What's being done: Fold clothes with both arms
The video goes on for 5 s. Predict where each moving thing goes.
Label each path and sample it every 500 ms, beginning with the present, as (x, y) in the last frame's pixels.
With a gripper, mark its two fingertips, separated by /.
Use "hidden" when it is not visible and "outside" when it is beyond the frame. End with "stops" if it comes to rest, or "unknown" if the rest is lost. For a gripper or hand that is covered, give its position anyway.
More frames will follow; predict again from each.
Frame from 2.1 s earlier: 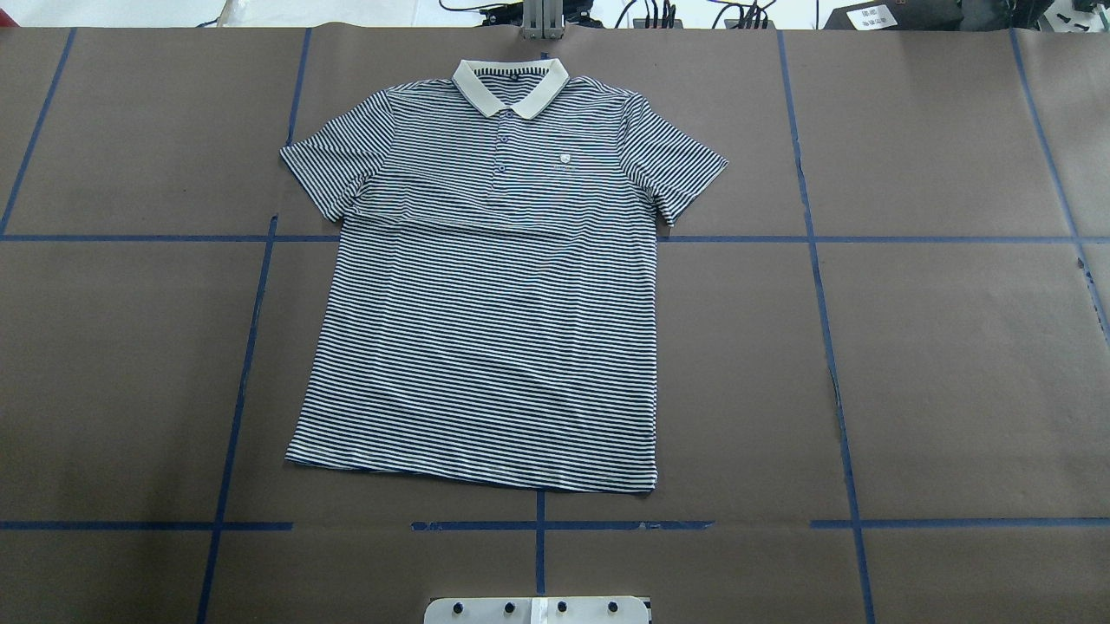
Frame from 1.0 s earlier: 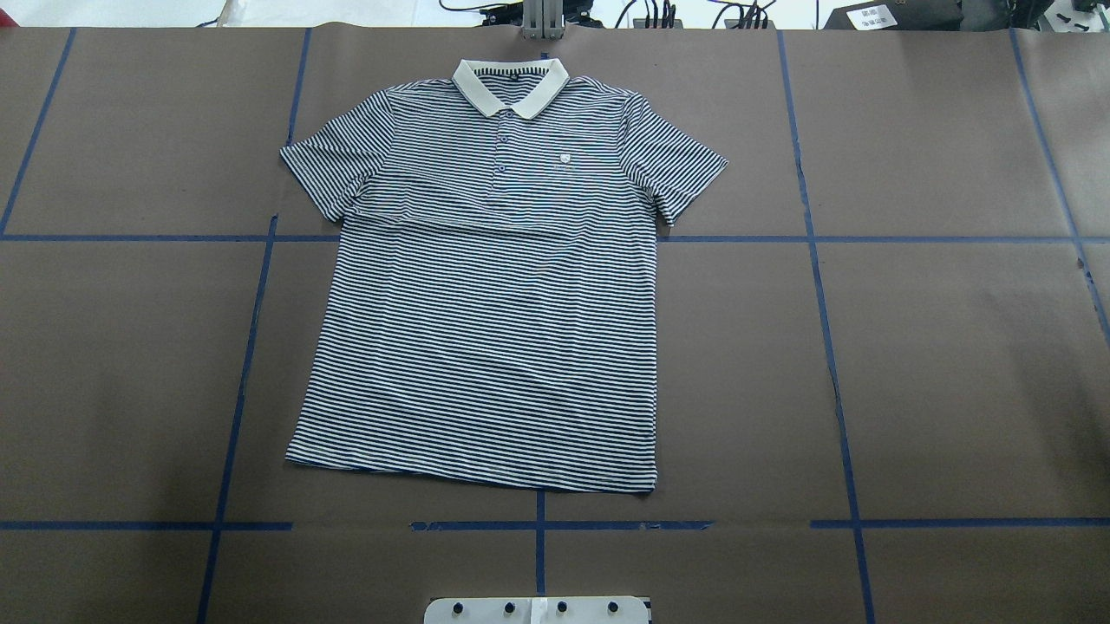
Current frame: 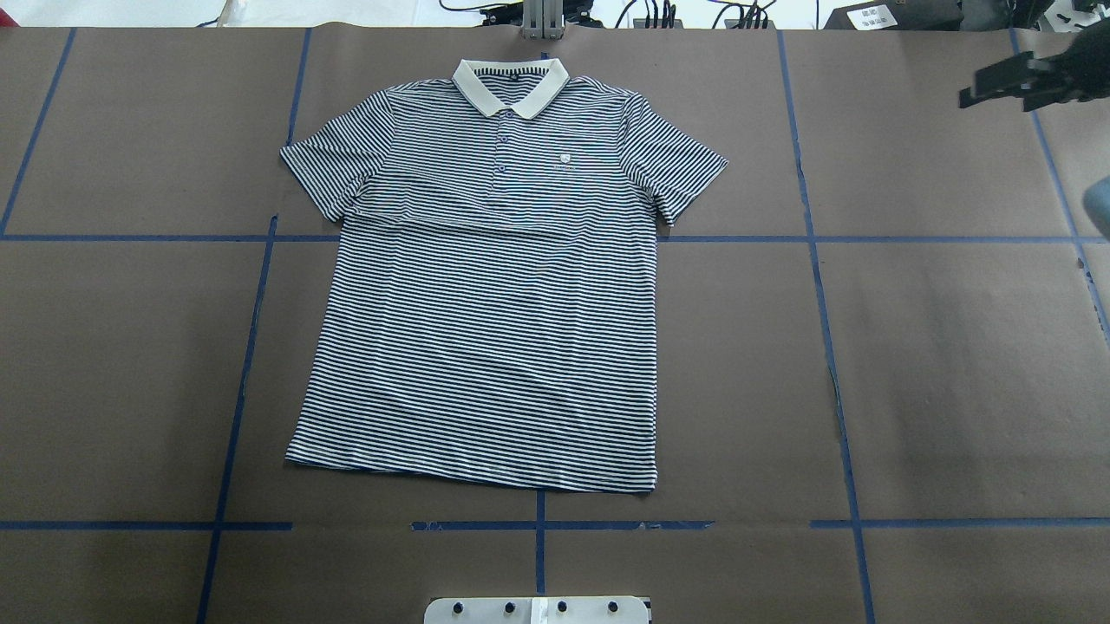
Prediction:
robot's right gripper: (952, 102)/(1011, 106) (736, 120)/(788, 132) (698, 144)/(736, 153) (707, 156)/(743, 162) (703, 158)/(737, 164) (705, 161)/(730, 165) (717, 163)/(720, 164) (695, 147)/(695, 147) (625, 137)/(626, 137) (587, 121)/(587, 121) (566, 112)/(578, 118)

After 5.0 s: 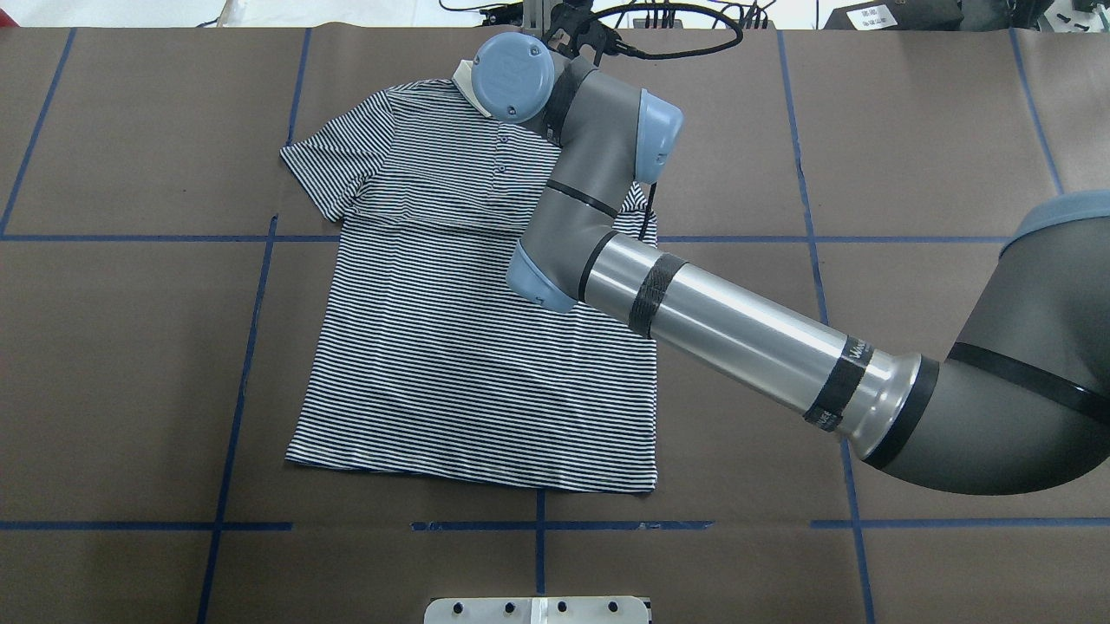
robot's left gripper: outside outside outside/(33, 52) (166, 63)/(226, 74) (247, 129)/(284, 126) (270, 146)/(305, 147) (276, 144)/(309, 146) (278, 147)/(305, 149) (297, 142)/(298, 142) (353, 114)/(354, 114) (436, 133)/(437, 133)
robot's right gripper: (566, 112)/(578, 118) (532, 95)/(588, 111) (608, 75)/(672, 80) (766, 82)/(830, 76) (837, 100)/(901, 92) stops

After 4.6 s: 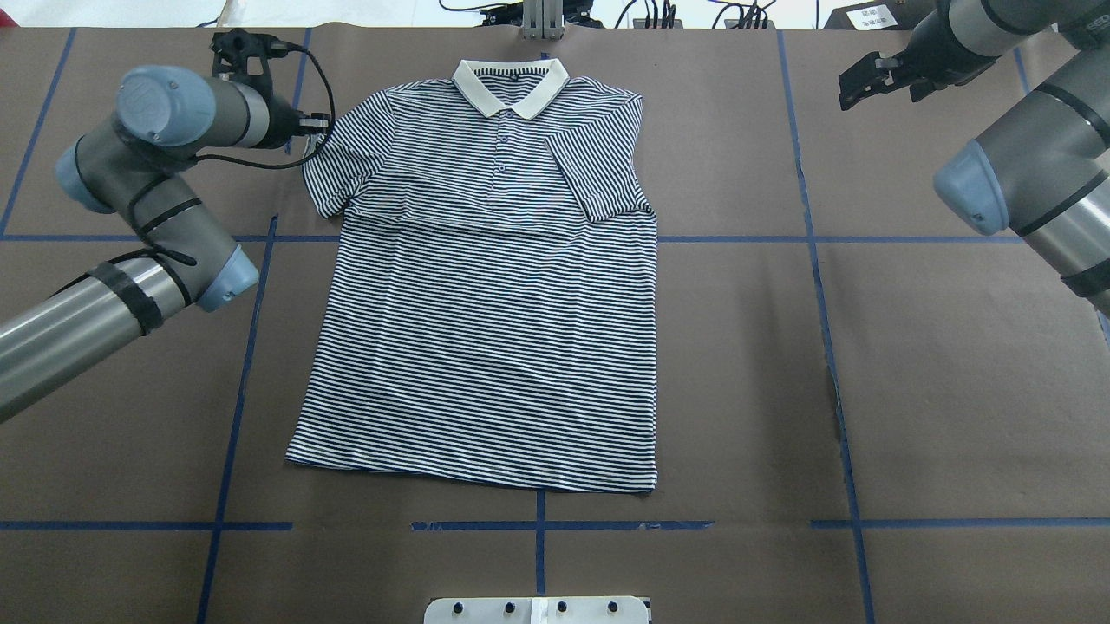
robot's left gripper: (371, 115)/(372, 115) (438, 134)/(439, 134) (436, 135)/(463, 137) (397, 165)/(455, 170) (329, 241)/(387, 250) (253, 350)/(308, 355) (277, 415)/(310, 412) (285, 428)/(312, 425) (287, 436)/(313, 433) stops
robot's right gripper: (843, 105)/(908, 97) (841, 105)/(906, 97) (827, 99)/(893, 95) (711, 158)/(778, 174) (623, 338)/(693, 369) (606, 443)/(673, 477) (613, 448)/(679, 483) stops

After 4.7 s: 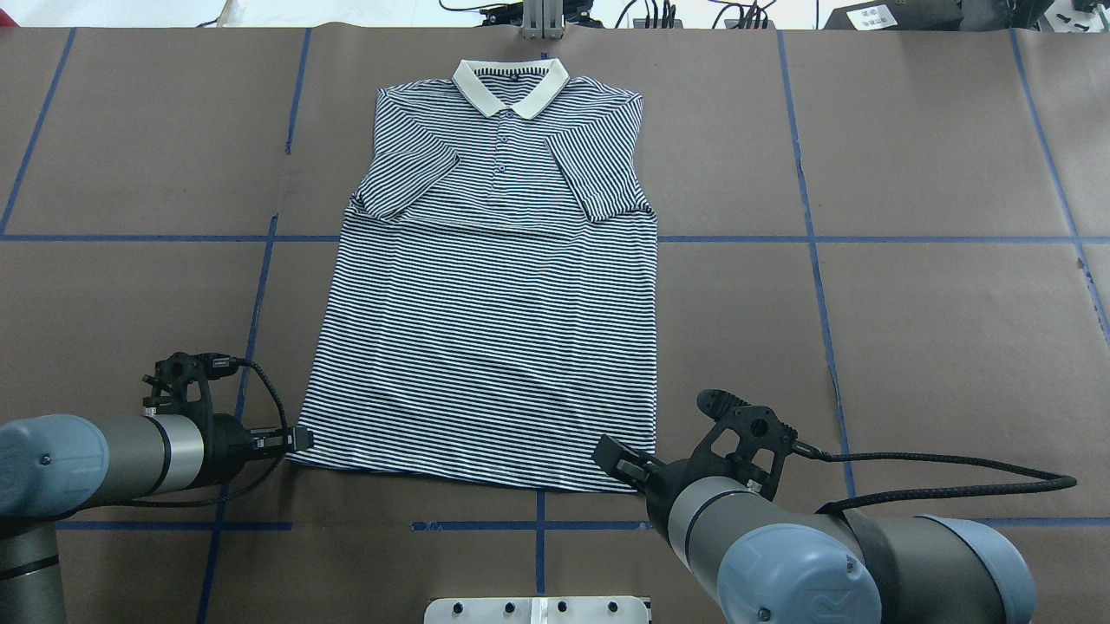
striped polo shirt: (494, 289) (494, 289) (494, 289) (494, 289) (494, 289) (494, 289) (494, 289) (494, 289) (494, 289) (499, 302) (505, 392)
robot's left gripper: (290, 442)/(313, 439) (294, 445)/(312, 443) (305, 444)/(306, 444) (310, 443)/(311, 442) (311, 442)/(312, 442) (312, 442)/(313, 442) (313, 444)/(314, 444) (313, 445)/(314, 445) (315, 446)/(316, 445) (320, 458)/(321, 457) (276, 517)/(278, 517)
robot's right gripper: (613, 448)/(679, 483) (612, 448)/(679, 483) (615, 453)/(680, 487) (629, 477)/(670, 499) (636, 476)/(674, 496) (631, 468)/(668, 488) (623, 465)/(659, 484) (628, 466)/(657, 482) (640, 470)/(641, 470) (677, 473)/(678, 473) (736, 518)/(738, 519)

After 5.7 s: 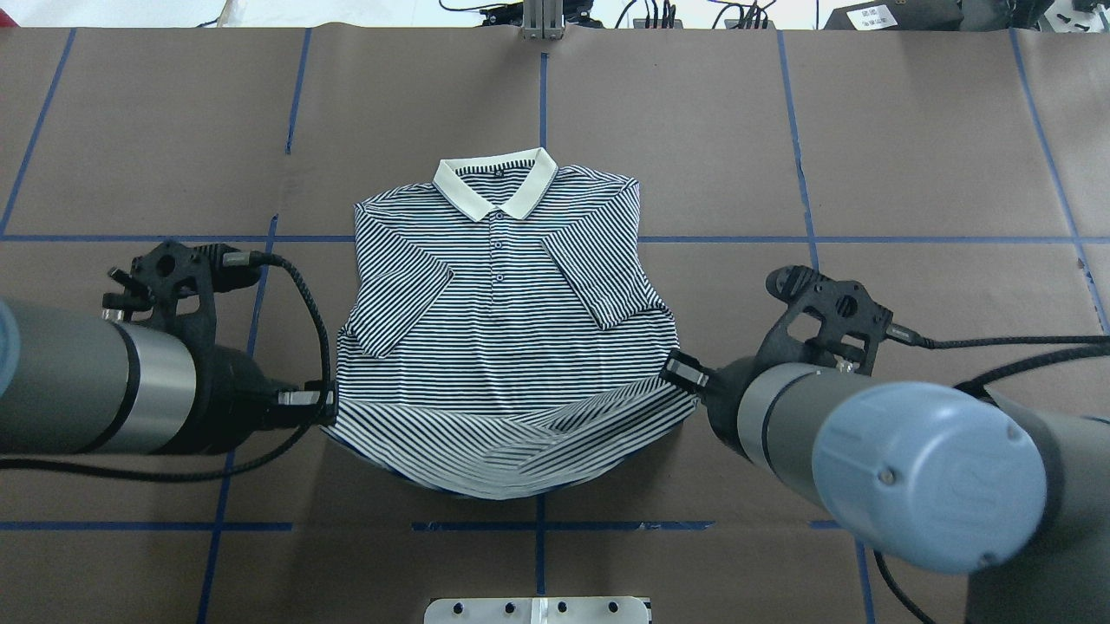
striped polo shirt: (508, 333) (509, 296) (503, 284) stops
robot's left gripper: (331, 419)/(333, 419) (342, 289)/(343, 289) (330, 205)/(331, 205) (337, 186)/(338, 186) (335, 184)/(336, 184) (331, 188)/(332, 188) (331, 192)/(332, 192) (309, 189)/(351, 197) (297, 249)/(358, 259) (320, 339)/(379, 339) (330, 367)/(365, 365)
robot's right gripper: (697, 387)/(699, 388) (674, 276)/(675, 276) (655, 213)/(656, 214) (649, 197)/(650, 197) (658, 191)/(660, 192) (659, 190)/(660, 191) (654, 190)/(655, 191) (641, 173)/(679, 187) (677, 165)/(738, 177) (694, 163)/(755, 173) (695, 161)/(756, 170)

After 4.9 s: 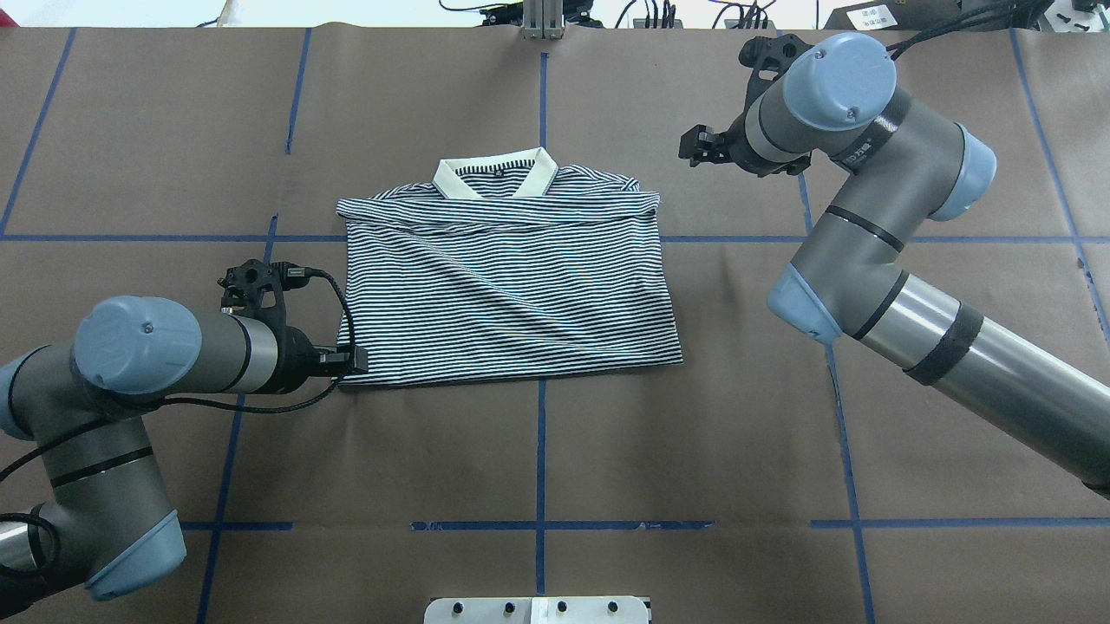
striped polo shirt: (503, 276) (503, 276) (503, 276) (503, 276) (503, 276) (460, 251) (418, 226) (381, 205) stops
robot's left gripper: (330, 365)/(367, 363) (330, 369)/(364, 366) (331, 373)/(362, 370) (335, 370)/(358, 368) (338, 368)/(339, 368) (271, 285)/(272, 285) (258, 130)/(259, 131) (242, 79)/(251, 82) (196, 64)/(245, 84) (189, 59)/(246, 82) (189, 59)/(247, 82)
robot's right gripper: (694, 161)/(756, 170) (696, 161)/(758, 171) (697, 161)/(759, 171) (698, 162)/(760, 172) (698, 163)/(760, 172) (698, 163)/(760, 172) (697, 162)/(759, 172) (687, 158)/(748, 171) (596, 133)/(650, 158) (517, 145)/(558, 176) (495, 171)/(534, 199)

